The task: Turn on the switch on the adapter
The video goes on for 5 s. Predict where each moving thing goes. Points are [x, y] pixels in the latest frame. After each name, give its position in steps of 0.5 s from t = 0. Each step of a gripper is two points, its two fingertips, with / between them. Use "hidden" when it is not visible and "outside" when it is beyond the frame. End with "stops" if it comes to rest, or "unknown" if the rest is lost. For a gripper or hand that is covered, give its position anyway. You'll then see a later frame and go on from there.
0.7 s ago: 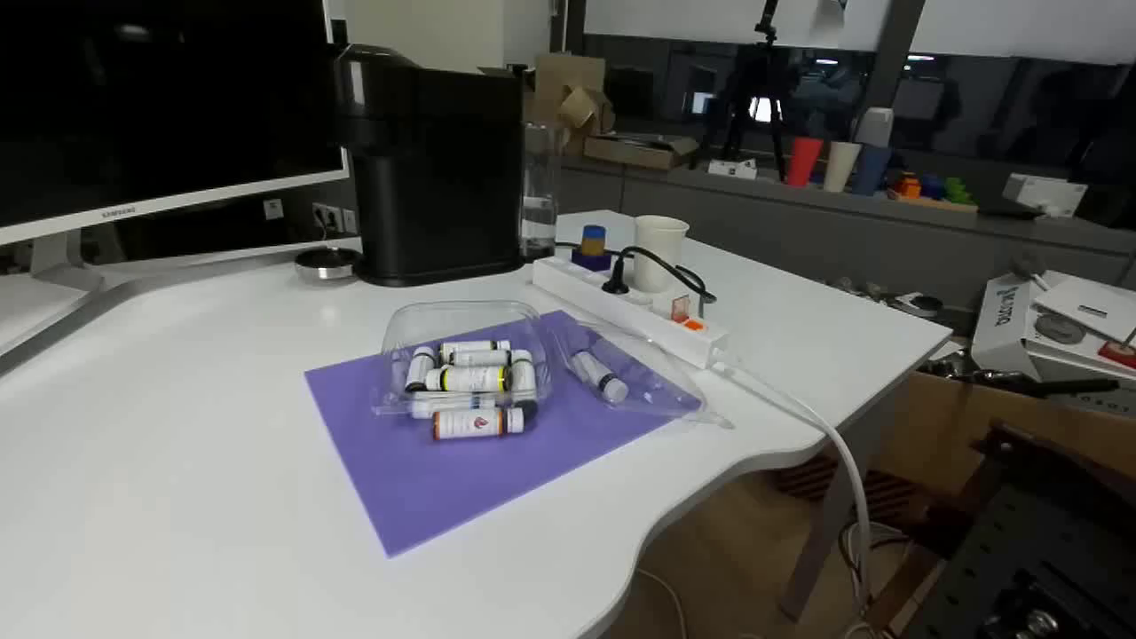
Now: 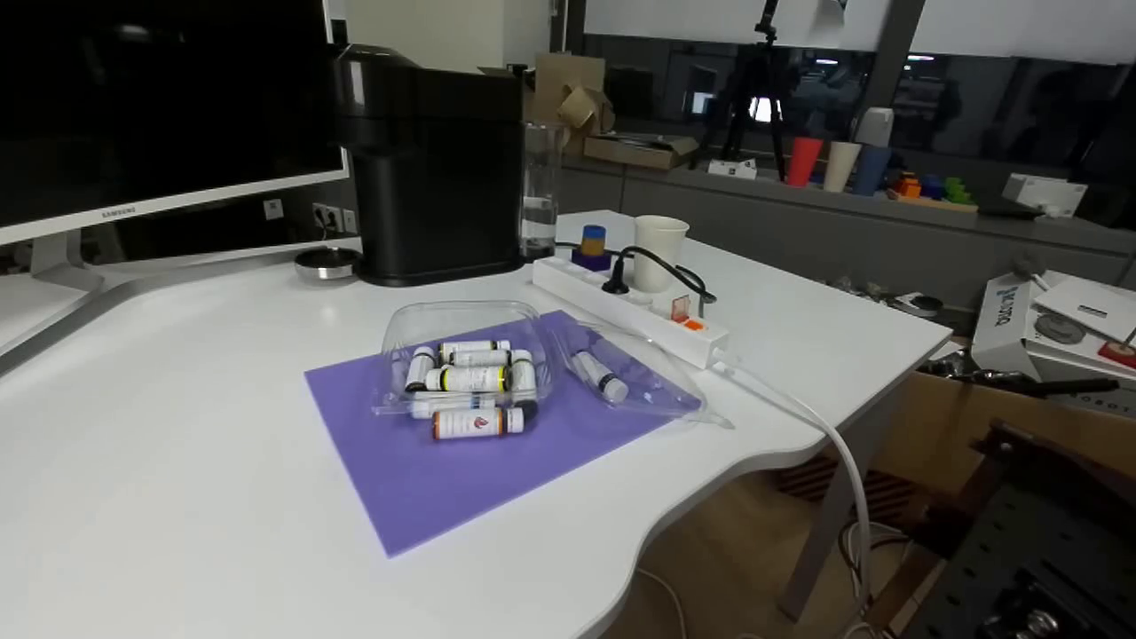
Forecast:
black robot gripper: outside outside [666, 39]/[758, 23] [644, 107]/[719, 99] [687, 191]/[705, 188] [710, 224]/[718, 224] [710, 240]/[717, 240] [725, 281]/[730, 280] [717, 305]/[724, 304] [704, 316]/[711, 314] [690, 323]/[698, 321]

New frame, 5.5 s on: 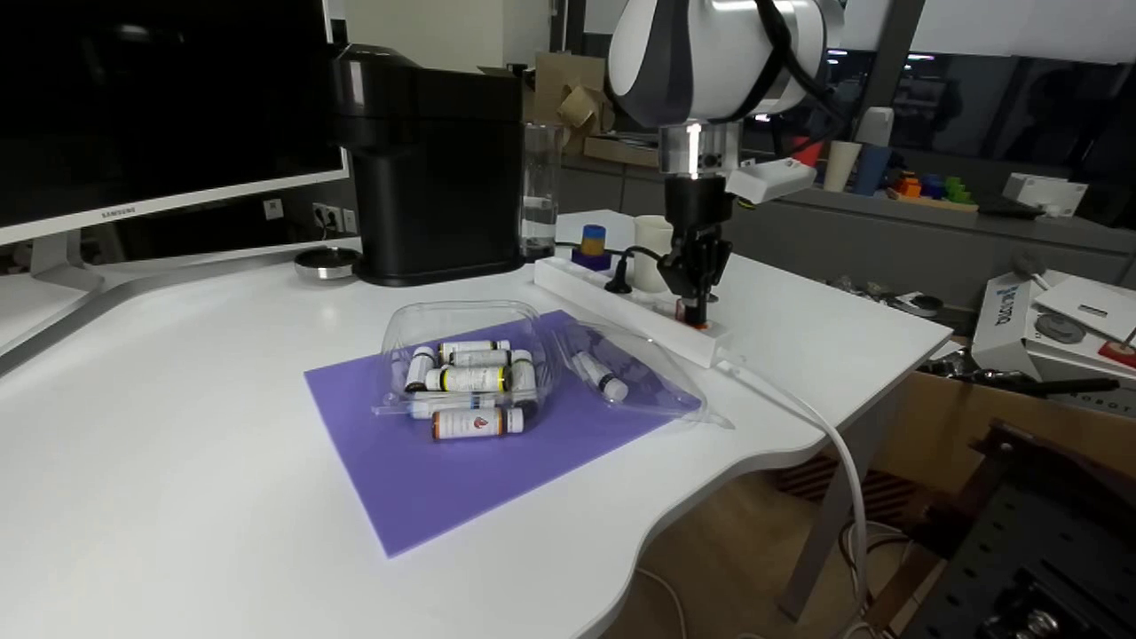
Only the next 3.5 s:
black robot gripper: [692, 327]/[699, 325] [706, 329]/[713, 327] [714, 330]/[721, 328] [707, 328]/[714, 326] [691, 302]/[698, 300] [687, 244]/[701, 241] [706, 197]/[751, 182] [728, 172]/[802, 149]

